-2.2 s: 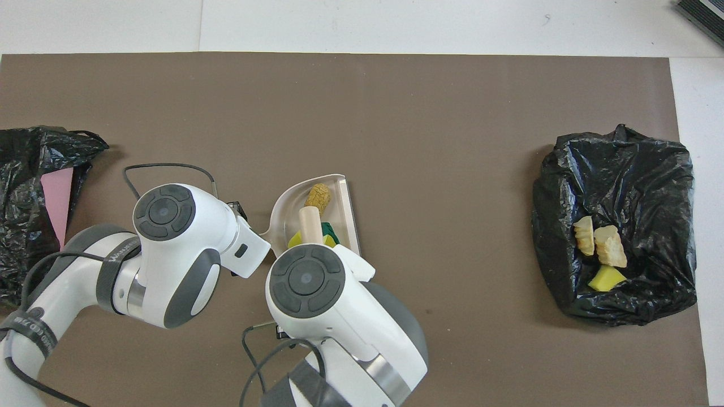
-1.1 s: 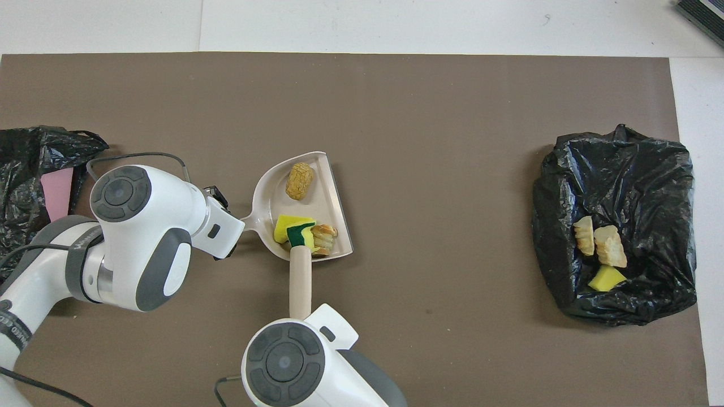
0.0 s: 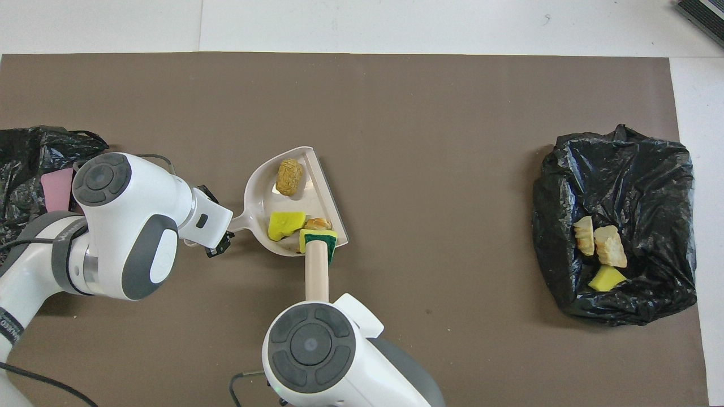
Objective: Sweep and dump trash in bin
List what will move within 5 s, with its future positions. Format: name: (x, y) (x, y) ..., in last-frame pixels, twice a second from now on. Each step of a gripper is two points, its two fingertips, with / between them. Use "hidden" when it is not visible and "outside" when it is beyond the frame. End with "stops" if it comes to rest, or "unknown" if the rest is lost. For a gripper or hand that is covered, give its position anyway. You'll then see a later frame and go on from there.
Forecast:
beige dustpan: (290, 205) (295, 210) (287, 207) (264, 196) (238, 184) (224, 180) (182, 180) (94, 192) (19, 208) (6, 213) hidden
beige hand brush: (317, 303) (324, 301) (331, 308) (335, 311) (345, 342) (346, 359) stops
brown nugget: (288, 176) (296, 182) (287, 179) (265, 168) (231, 157) (214, 153) (175, 151) (88, 162) (24, 175) hidden hidden
yellow sponge piece: (286, 225) (291, 229) (282, 227) (261, 216) (236, 204) (223, 201) (182, 200) (92, 212) (26, 224) hidden hidden
green and yellow sponge: (318, 241) (335, 244) (325, 241) (302, 230) (275, 222) (259, 222) (217, 223) (126, 236) (38, 253) (12, 258) hidden
tan pastry piece: (315, 231) (316, 240) (307, 238) (285, 226) (258, 217) (242, 216) (200, 217) (109, 230) (23, 244) (2, 245) hidden
robot's left gripper: (230, 235)/(226, 222) (237, 239)/(233, 226) (217, 232)/(214, 219) (183, 216)/(179, 203) (171, 213)/(169, 199) (144, 207)/(142, 192) (65, 209)/(64, 193) outside outside outside outside
robot's right gripper: (331, 375)/(315, 376) (335, 376)/(320, 377) (345, 380)/(330, 381) (351, 387)/(337, 388) outside outside outside outside (358, 377)/(318, 374) (426, 243)/(379, 232) (534, 165)/(481, 156)

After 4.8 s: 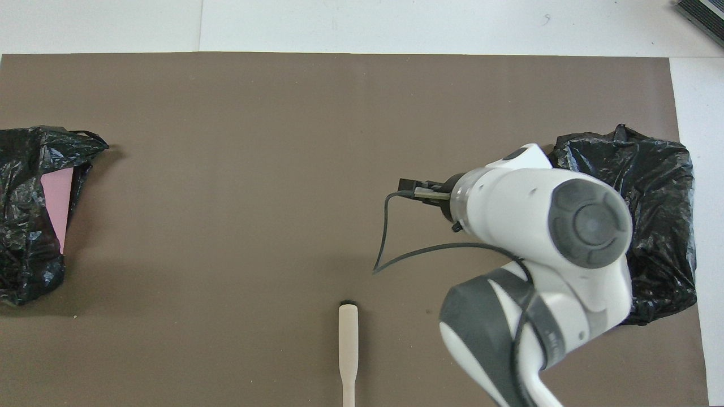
beige dustpan: hidden hidden hidden (43, 157) (79, 150) (148, 137) (238, 138) (302, 146) (330, 159) (339, 165) (339, 165)
robot's left gripper: outside outside outside outside (17, 192)/(7, 178) (149, 194)/(133, 186) (239, 199)/(223, 195) (316, 201)/(302, 200) (341, 204)/(313, 204) (279, 160)/(235, 165) (178, 149)/(129, 152)
robot's right gripper: (499, 175)/(449, 166) (578, 171)/(519, 160) (632, 187)/(569, 176) (661, 184)/(597, 175) (667, 198)/(603, 189) (670, 201)/(606, 192) stops

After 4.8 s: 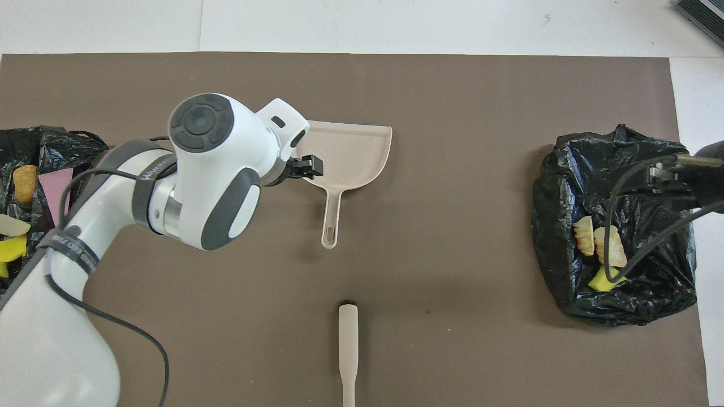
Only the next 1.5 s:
robot's left gripper: (226, 149)/(179, 152) (130, 162)/(76, 162) (101, 179)/(40, 176) (91, 185)/(29, 179)

